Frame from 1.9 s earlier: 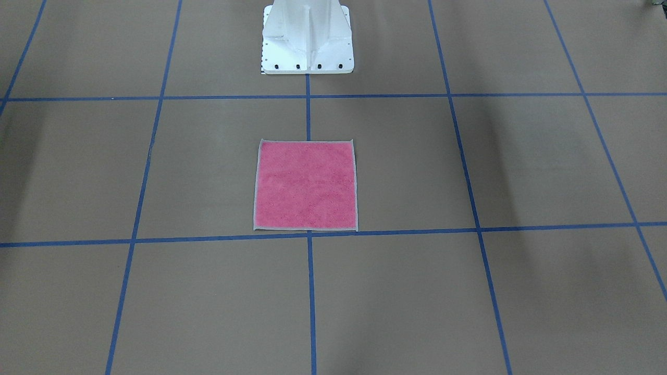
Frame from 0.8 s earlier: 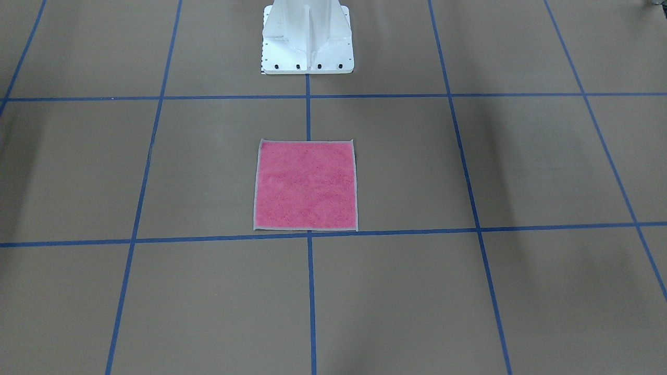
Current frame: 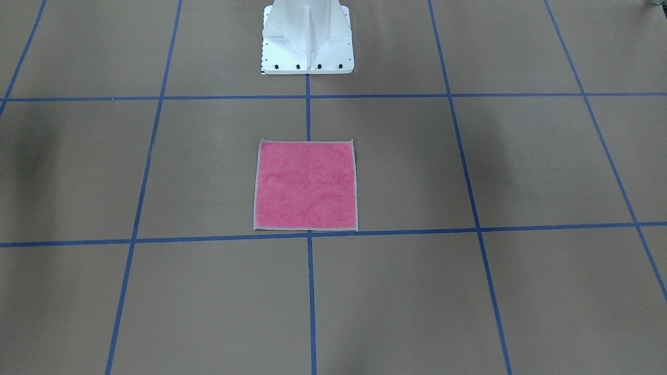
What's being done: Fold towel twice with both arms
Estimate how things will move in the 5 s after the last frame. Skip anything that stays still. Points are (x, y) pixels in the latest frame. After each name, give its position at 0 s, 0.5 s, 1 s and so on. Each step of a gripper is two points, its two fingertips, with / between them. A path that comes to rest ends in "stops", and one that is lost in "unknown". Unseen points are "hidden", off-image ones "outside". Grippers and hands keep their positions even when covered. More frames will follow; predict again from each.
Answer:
robot's left gripper: outside (639, 210)/(595, 212) (500, 187)/(464, 193) (414, 167)/(382, 172) (375, 155)/(343, 156) (360, 148)/(331, 150) (360, 152)/(334, 155) (355, 154)/(341, 155) (351, 151)/(342, 152) (350, 149)/(340, 149) (358, 146)/(342, 147)
robot's right gripper: outside (1, 231)/outside (60, 206)/(15, 202) (91, 185)/(53, 184) (118, 176)/(81, 180) (144, 167)/(108, 174) (158, 162)/(124, 171) stops

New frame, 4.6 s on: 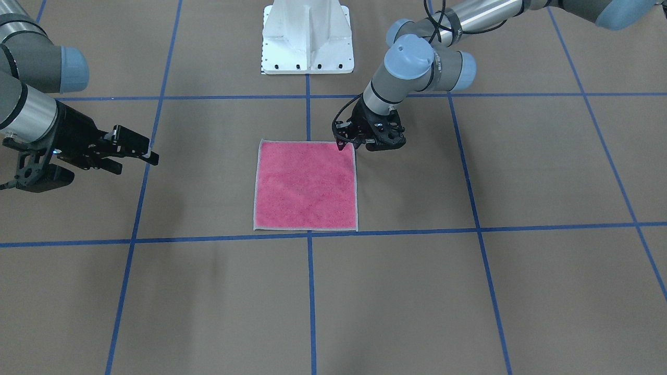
robot's right gripper: (159, 162)/(124, 171) (159, 162)/(124, 171) (158, 162)/(124, 171) (158, 162)/(124, 171) (157, 162)/(123, 170) (155, 162)/(121, 170) (150, 159)/(117, 168) (161, 153)/(128, 161) (215, 147)/(184, 150) (253, 144)/(222, 145) (271, 150)/(242, 148)

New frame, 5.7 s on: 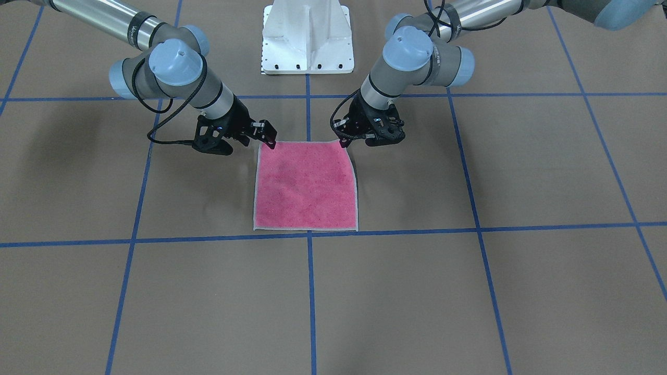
pink and grey towel: (306, 185) (306, 185) (306, 184) (305, 181) (304, 178) (303, 176) (302, 178) (303, 185) (303, 192) (303, 197) (303, 200)
robot's left gripper: (341, 146)/(341, 146) (341, 146)/(341, 146) (342, 146)/(341, 146) (341, 146)/(341, 146) (337, 135)/(337, 135) (338, 135)/(338, 135) (348, 149)/(348, 149) (352, 158)/(352, 158) (345, 168)/(344, 168) (350, 180)/(350, 180) (353, 186)/(353, 186)
robot's right gripper: (275, 145)/(251, 143) (275, 144)/(255, 143) (270, 146)/(259, 145) (264, 146)/(264, 146) (261, 136)/(261, 136) (255, 136)/(255, 136) (249, 145)/(249, 145) (246, 159)/(246, 159) (250, 174)/(250, 174) (255, 181)/(254, 181) (253, 189)/(253, 189)

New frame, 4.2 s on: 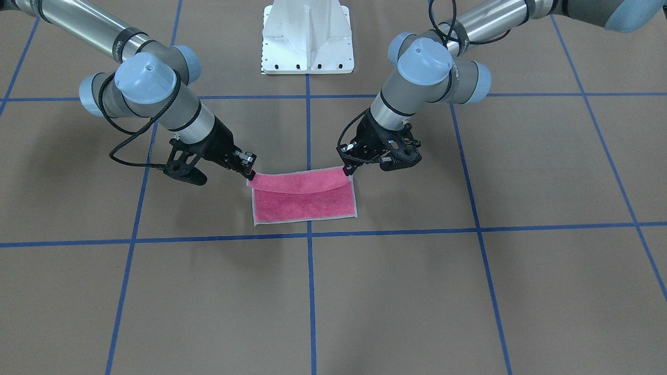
robot's left gripper: (346, 174)/(346, 174) (352, 184)/(352, 184) (352, 187)/(352, 187) (346, 186)/(345, 187) (347, 189)/(347, 189) (351, 192)/(350, 192) (351, 193)/(351, 193) (356, 190)/(343, 194) (362, 186)/(334, 194) (355, 192)/(326, 200) (350, 197)/(321, 205)
robot's right gripper: (252, 178)/(252, 178) (254, 185)/(254, 185) (253, 191)/(253, 191) (257, 191)/(257, 190) (258, 191)/(258, 191) (250, 200)/(250, 200) (249, 201)/(249, 201) (258, 202)/(243, 199) (262, 203)/(233, 195) (247, 209)/(218, 202) (222, 215)/(194, 208)

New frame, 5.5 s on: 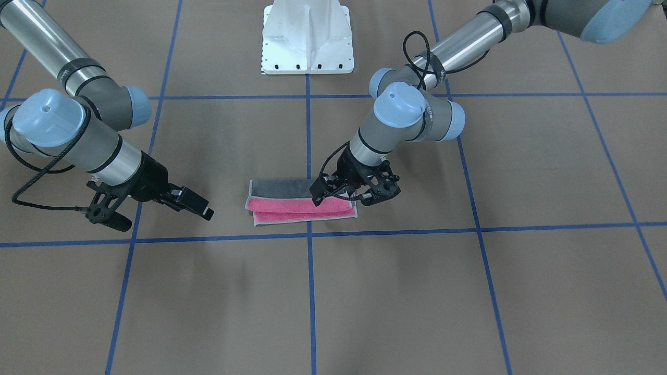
robot's left gripper: (344, 196)/(315, 204) (342, 196)/(313, 204) (336, 199)/(306, 208) (329, 203)/(298, 211) (325, 205)/(294, 214) (319, 212)/(288, 221) (313, 215)/(282, 225) (310, 216)/(279, 226) (315, 227)/(283, 237) (342, 239)/(309, 252) (387, 243)/(356, 256)
robot's right gripper: (211, 217)/(183, 209) (209, 217)/(181, 209) (208, 217)/(180, 209) (207, 217)/(179, 209) (206, 218)/(178, 209) (199, 219)/(171, 211) (197, 219)/(169, 210) (186, 218)/(158, 210) (188, 216)/(160, 209) (215, 201)/(186, 197) (261, 190)/(231, 186)

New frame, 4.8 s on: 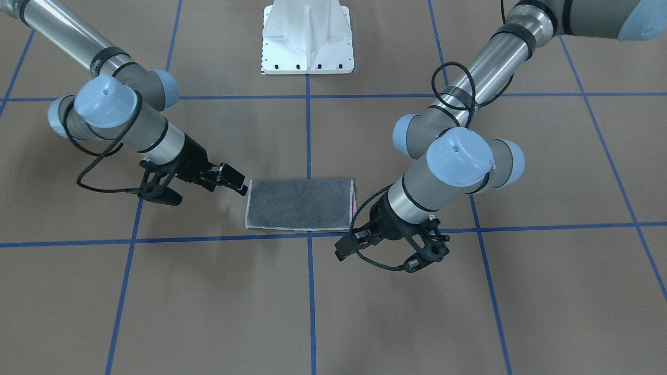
robot's left gripper: (370, 243)/(339, 256) (393, 242)/(363, 255) stops
robot's right gripper: (246, 193)/(216, 190) (265, 191)/(235, 186) (268, 191)/(240, 186) (265, 191)/(244, 188) (264, 192)/(245, 189) (261, 193)/(248, 191) (259, 194)/(248, 192) stops

